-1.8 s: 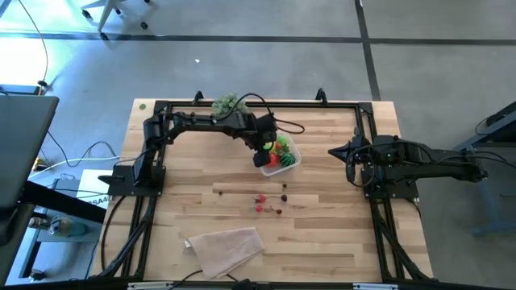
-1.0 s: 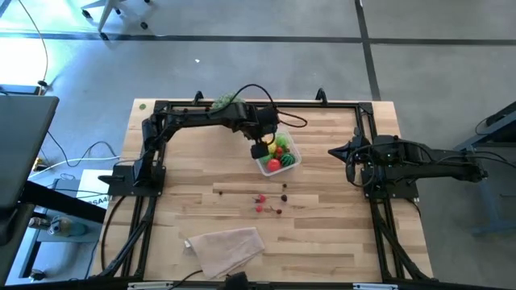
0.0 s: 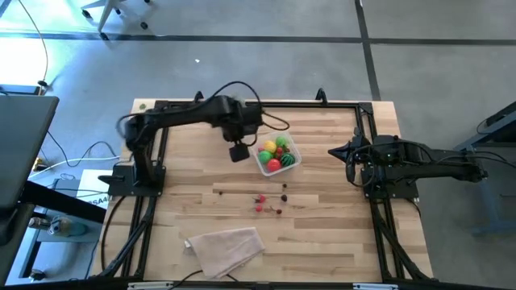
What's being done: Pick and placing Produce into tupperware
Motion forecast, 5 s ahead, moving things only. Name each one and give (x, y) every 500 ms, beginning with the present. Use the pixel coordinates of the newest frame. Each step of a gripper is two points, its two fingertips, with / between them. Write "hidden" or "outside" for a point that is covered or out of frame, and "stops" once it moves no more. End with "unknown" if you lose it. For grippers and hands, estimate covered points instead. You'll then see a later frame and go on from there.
robot's left gripper: (234, 135)/(239, 149) (221, 141)/(227, 154) (217, 163)/(220, 176) (215, 170)/(217, 185) (215, 176)/(217, 190) (216, 181)/(217, 195) (221, 183)/(218, 198) (221, 186)/(218, 199) (223, 190)/(220, 198) stops

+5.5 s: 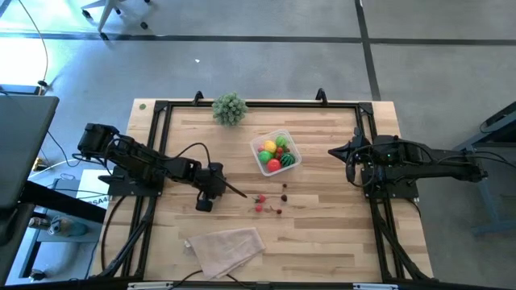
robot's left gripper: (222, 191)/(221, 194) (241, 183)/(240, 187) (263, 137)/(263, 141) (266, 143)/(266, 146) (264, 145)/(265, 148) (264, 144)/(264, 149) (265, 143)/(265, 149) (253, 173)/(252, 179) (257, 188)/(256, 194) (258, 190)/(258, 199) (260, 189)/(260, 202)

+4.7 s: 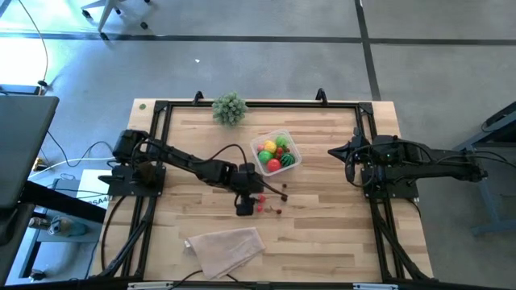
robot's left gripper: (259, 188)/(258, 200) (261, 190)/(261, 203) (262, 192)/(262, 205) (262, 191)/(263, 203) (263, 192)/(263, 204) (262, 191)/(263, 203) (262, 194)/(262, 201) (262, 194)/(262, 201) (269, 195)/(268, 203) (274, 189)/(273, 197) (276, 156)/(276, 164)

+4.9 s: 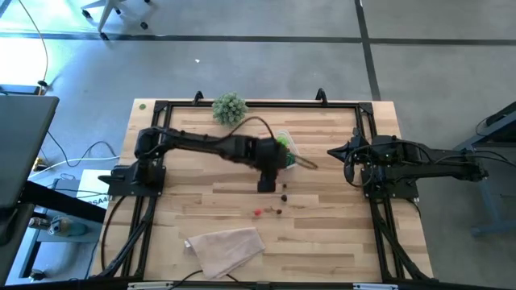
robot's left gripper: (278, 164)/(278, 172) (266, 145)/(267, 150) (266, 158)/(266, 160) (257, 167)/(257, 167) (251, 190)/(251, 190) (251, 203)/(251, 206) (254, 201)/(254, 212) (258, 203)/(257, 215) (260, 206)/(258, 217) (258, 202)/(258, 214) (258, 201)/(257, 213)

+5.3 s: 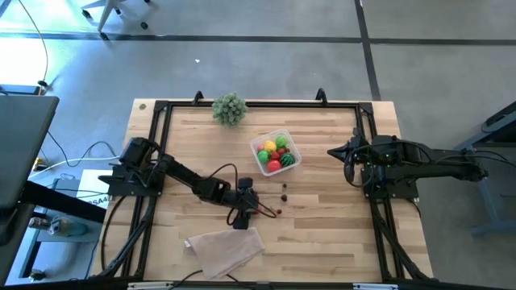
round red berry: (256, 211) (257, 210) (259, 210) (263, 204) (270, 195) (276, 186) (276, 189) (277, 192) (277, 194) stops
robot's left gripper: (259, 202)/(257, 213) (259, 207)/(258, 213) (260, 207)/(260, 213) (265, 207)/(264, 212) (280, 176)/(280, 181) (278, 172)/(277, 176) (273, 193)/(271, 201) (270, 191)/(270, 203) (274, 188)/(274, 200) (278, 187)/(277, 199) (277, 185)/(277, 197)

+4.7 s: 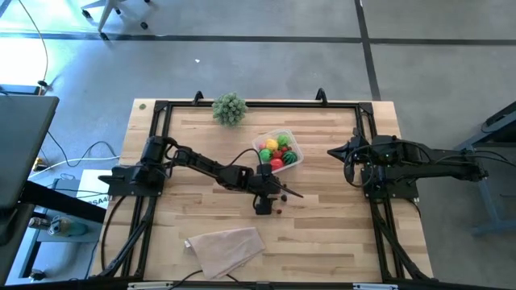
round red berry: (274, 195) (274, 196) (274, 197) (274, 198) (274, 199) (274, 199) (275, 201) (275, 188) (272, 156) (267, 140) (265, 142)
robot's left gripper: (277, 186)/(277, 198) (276, 185)/(276, 197) (277, 187)/(277, 199) (276, 189)/(276, 198) (276, 192)/(276, 197) (277, 192)/(277, 197) (278, 196)/(278, 201) (278, 195)/(277, 200) (274, 148)/(274, 154) (266, 139)/(267, 143) (264, 139)/(265, 144)

